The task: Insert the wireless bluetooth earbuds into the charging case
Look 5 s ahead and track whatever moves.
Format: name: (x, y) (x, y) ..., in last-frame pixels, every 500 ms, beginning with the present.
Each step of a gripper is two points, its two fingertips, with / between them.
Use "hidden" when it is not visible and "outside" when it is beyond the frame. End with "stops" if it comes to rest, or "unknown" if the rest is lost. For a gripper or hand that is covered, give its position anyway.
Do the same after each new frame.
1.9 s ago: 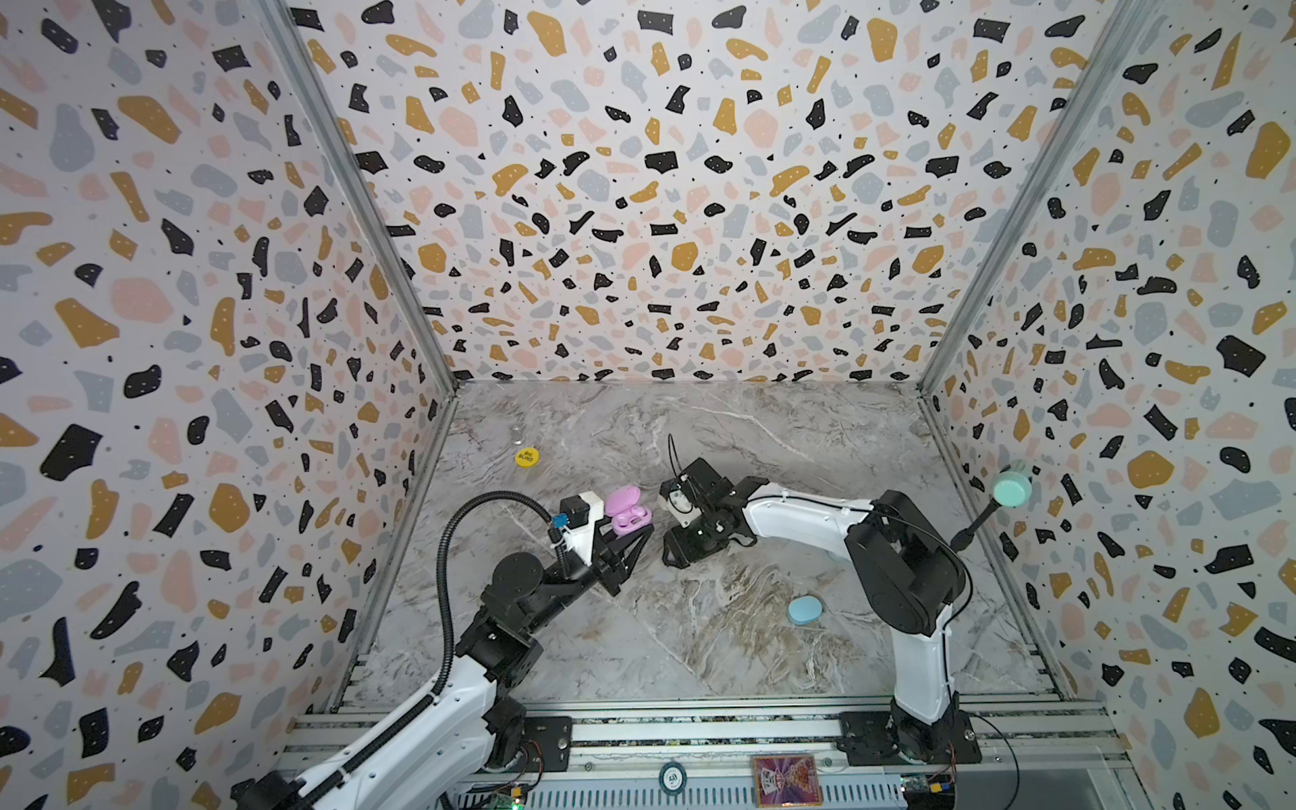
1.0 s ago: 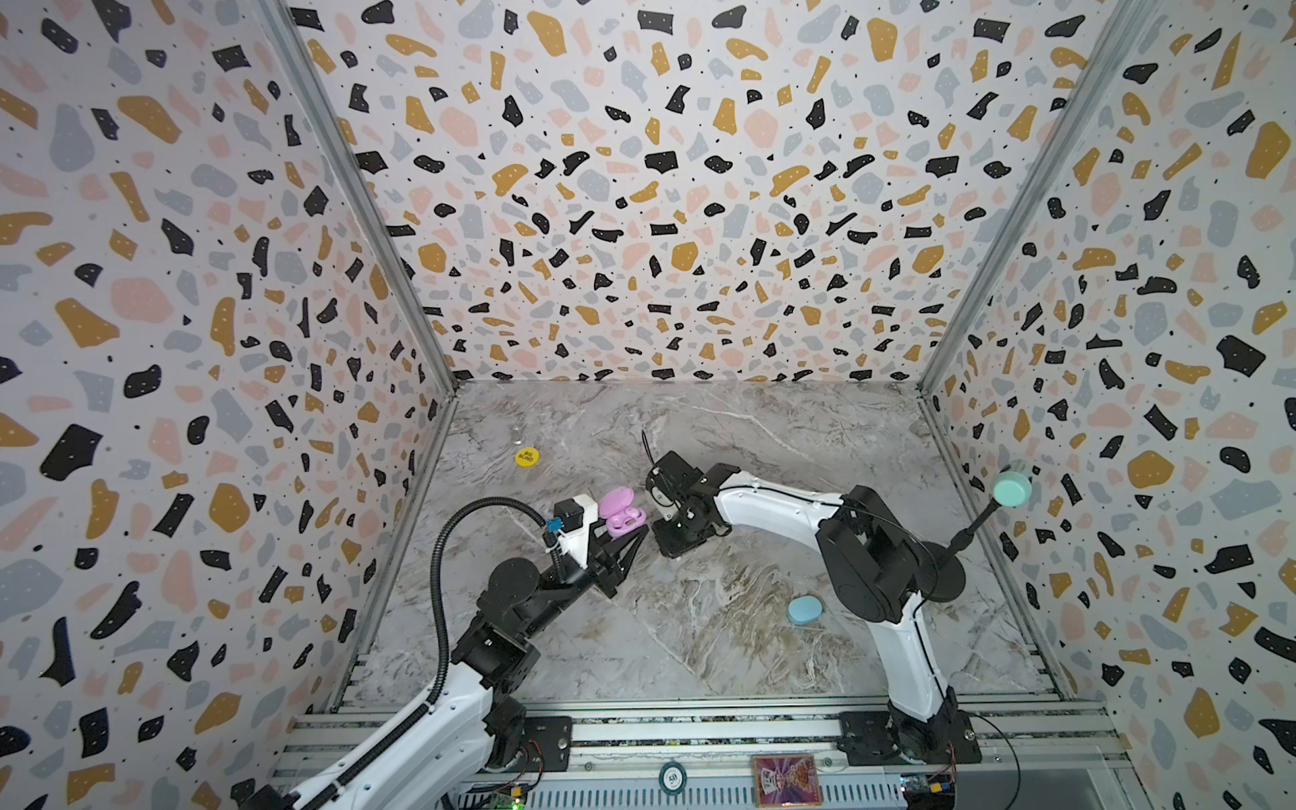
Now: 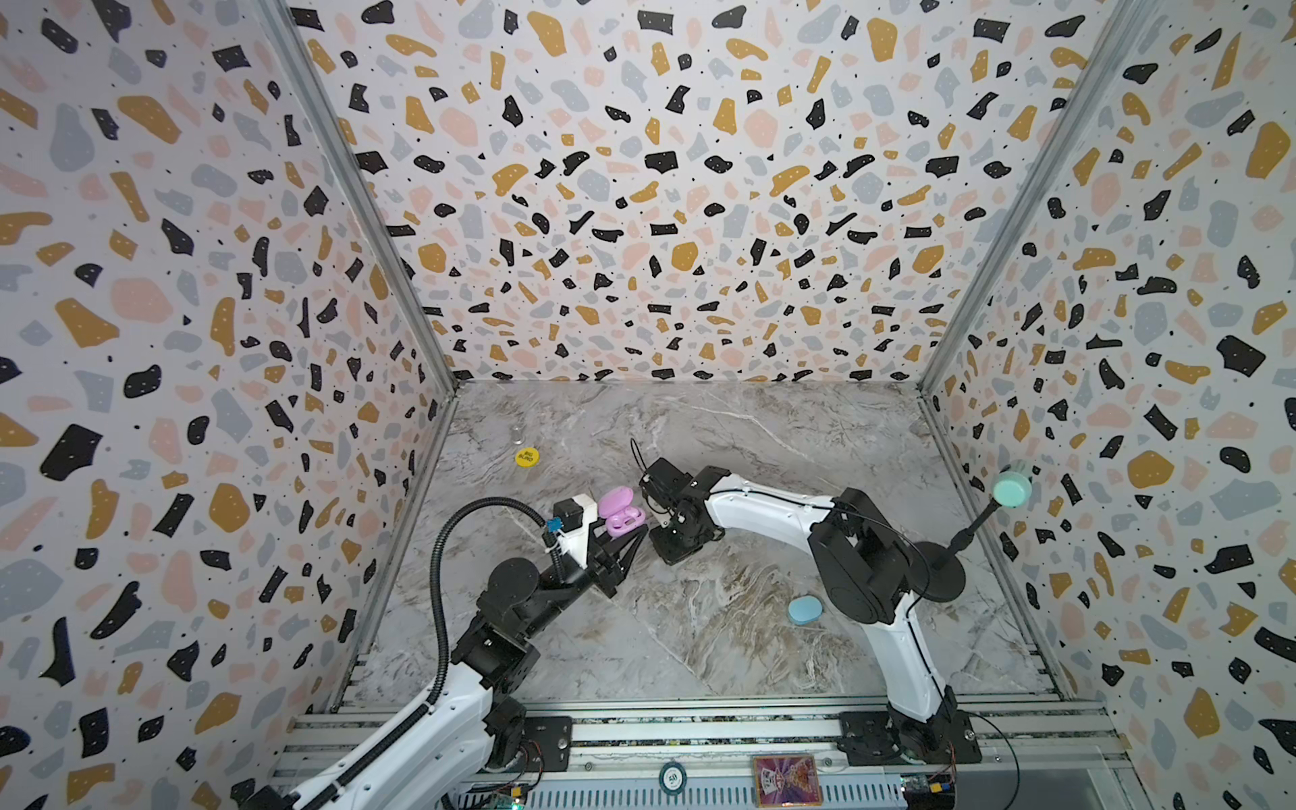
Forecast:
pink charging case: (622, 510) (630, 512) (660, 506) (687, 500) (699, 500) stops
robot's left gripper: (626, 512)/(644, 525) (634, 517)/(651, 530) (664, 512)/(678, 527) (695, 501)/(708, 520) (709, 503)/(721, 524) stops
robot's right gripper: (667, 557)/(673, 554) (688, 550)/(694, 548) (711, 505)/(717, 505) (722, 495)/(726, 496) (703, 498)/(706, 498) (695, 499)/(697, 499) (692, 503)/(696, 503) (693, 499)/(697, 499) (694, 501)/(698, 501) (698, 501)/(708, 501) (715, 485)/(733, 485)

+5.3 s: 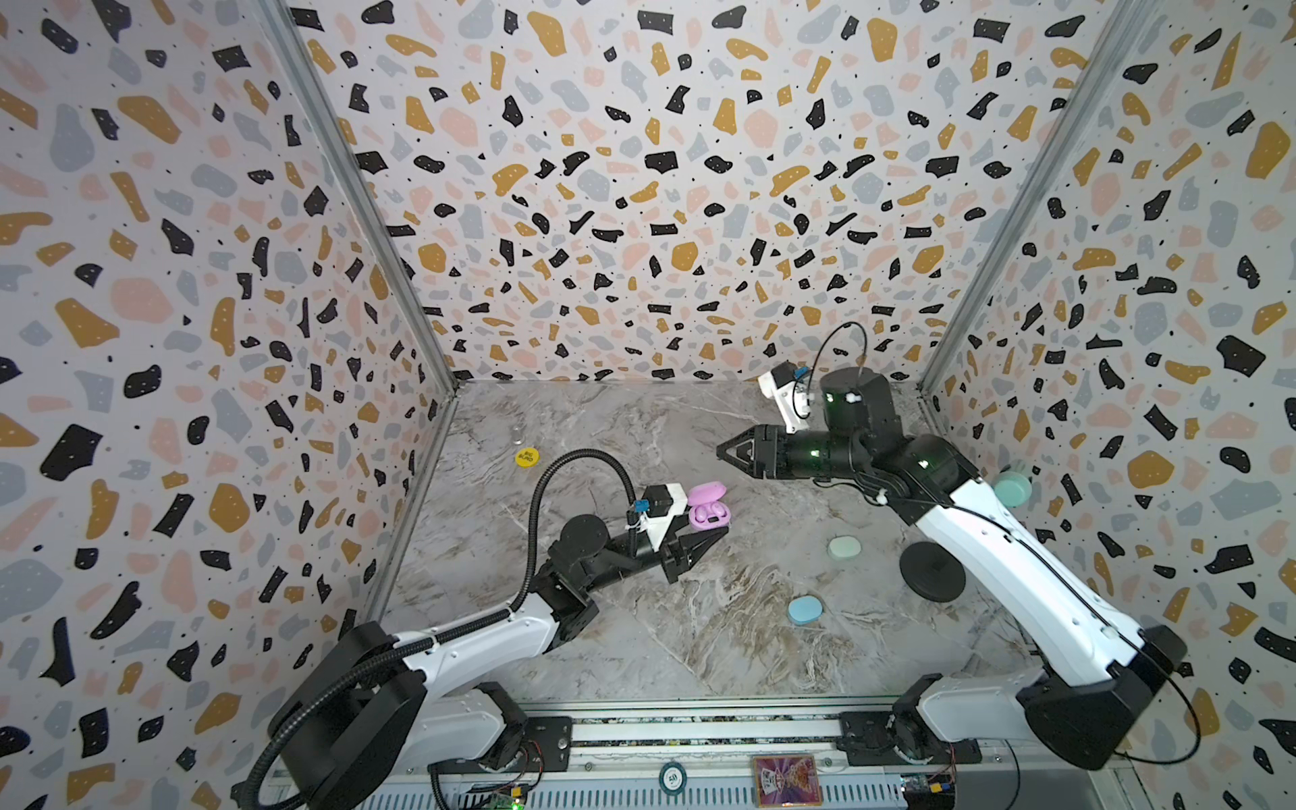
pink charging case: (709, 506) (707, 509) (707, 515) (705, 522) (701, 526) (697, 526) (697, 524) hidden hidden hidden (741, 571)
robot's left gripper: (715, 507)/(727, 529) (714, 509)/(726, 531) (712, 508)/(725, 530) (713, 512)/(725, 534) (712, 513)/(724, 534) (711, 513)/(723, 534) (710, 512)/(722, 533) (670, 511)/(708, 551) (627, 523)/(674, 547) (615, 524)/(664, 545) (574, 512)/(630, 522)
robot's right gripper: (717, 451)/(736, 453) (701, 473)/(712, 472) (699, 494)/(711, 492) (700, 510)/(718, 505) (687, 516)/(719, 505) (686, 529)/(723, 515) (687, 528)/(716, 517) (721, 533)/(751, 528) (722, 553)/(751, 547) (724, 571)/(753, 564) (726, 552)/(772, 542)

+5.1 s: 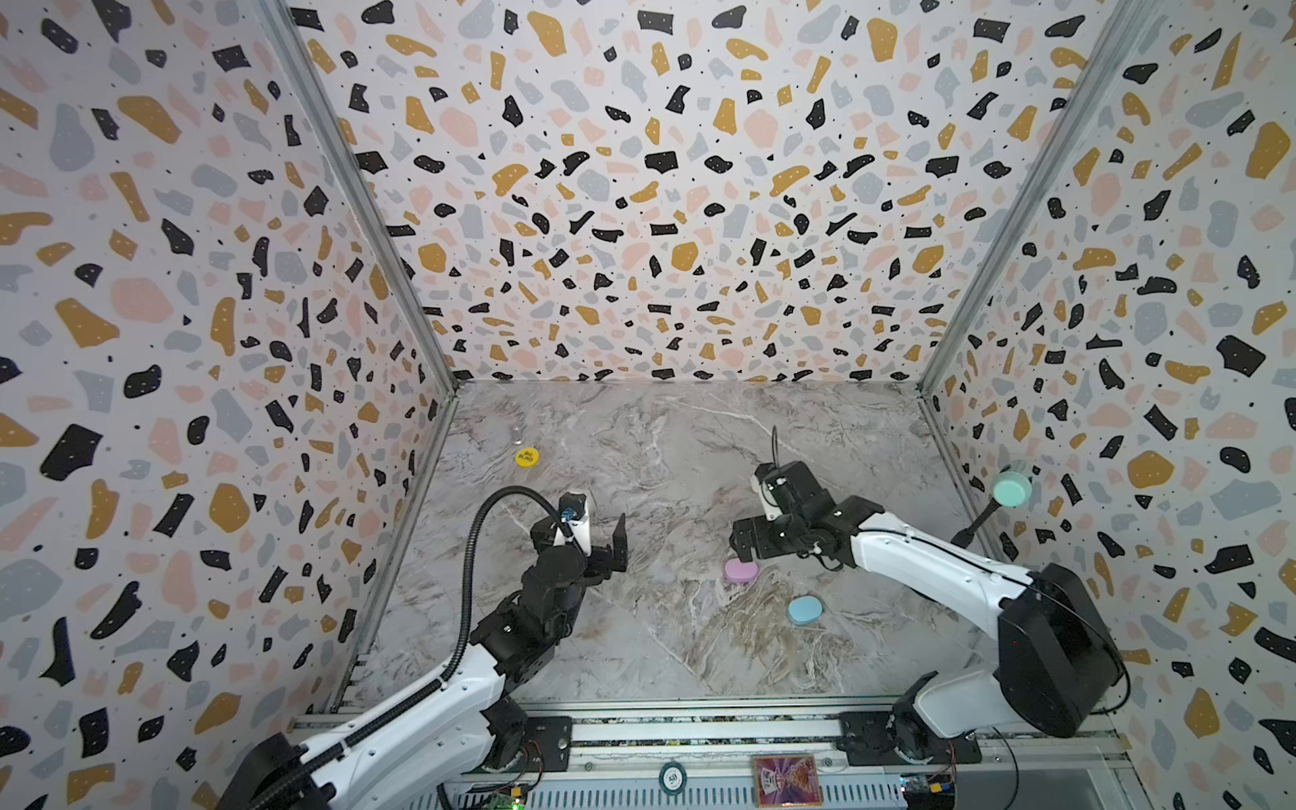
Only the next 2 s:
robot's left gripper: (565, 510)/(621, 517) (502, 512)/(561, 506) (488, 512)/(545, 504) stops
robot's right gripper: (733, 541)/(779, 533) (807, 494)/(857, 489) (829, 503)/(878, 499) stops

